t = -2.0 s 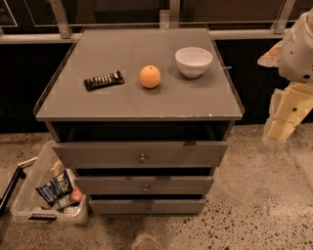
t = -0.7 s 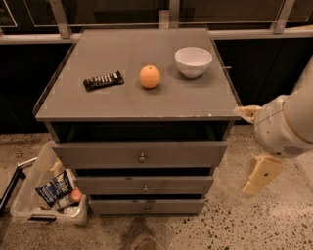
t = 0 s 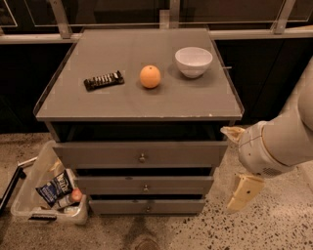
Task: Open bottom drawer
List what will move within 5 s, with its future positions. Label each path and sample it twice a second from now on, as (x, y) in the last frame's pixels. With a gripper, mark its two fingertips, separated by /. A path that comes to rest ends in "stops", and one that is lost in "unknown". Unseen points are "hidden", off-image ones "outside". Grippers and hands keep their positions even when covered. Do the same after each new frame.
robot gripper with tan fingers: (221, 129)/(231, 210) (211, 146)/(216, 221) (204, 159)/(206, 228) (199, 169)/(199, 231) (197, 172)/(197, 232) (194, 171)/(194, 228) (194, 171)/(191, 224) (192, 179)/(188, 231) (190, 184)/(185, 234) (186, 186)/(181, 237) (179, 190)/(174, 239)

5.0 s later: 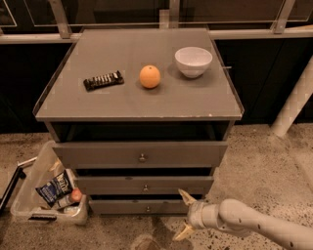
robot gripper with tan fingers: (179, 190)/(174, 239) (177, 192)/(171, 240) (178, 194)/(173, 239) (181, 195)/(176, 236) (179, 195)/(174, 236) (178, 196)/(172, 235) (178, 196)/(172, 232) (179, 196)/(172, 231) (180, 196)/(171, 228) (180, 196)/(170, 225) (180, 197)/(169, 218)

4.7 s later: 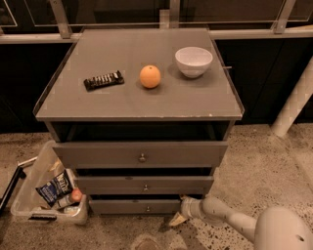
gray drawer with metal knob: (147, 205) (147, 206) (147, 207) (147, 211) (147, 212) (147, 212) (147, 212) (146, 214) (146, 215) (146, 217) (146, 218)
robot gripper with tan fingers: (180, 196)/(170, 225) (179, 197)/(169, 215) (170, 197)/(167, 209) (170, 205)/(168, 218) (170, 208)/(168, 220) (171, 208)/(169, 221) (171, 208)/(169, 221) (173, 208)/(171, 226) (174, 213)/(172, 227) (175, 217)/(173, 231) (175, 219)/(173, 233)

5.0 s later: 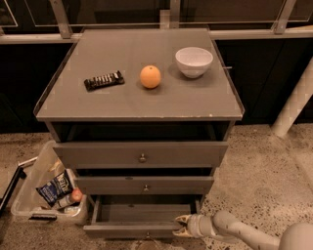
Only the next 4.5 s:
robot gripper with tan fingers: (175, 219)/(173, 233) (175, 219)/(173, 233) (178, 215)/(176, 237) (180, 219)/(177, 236) (181, 222)/(178, 238) (180, 226)/(178, 241) (180, 229)/(179, 243) (180, 229)/(179, 243) (182, 226)/(179, 243) (183, 223)/(180, 243)

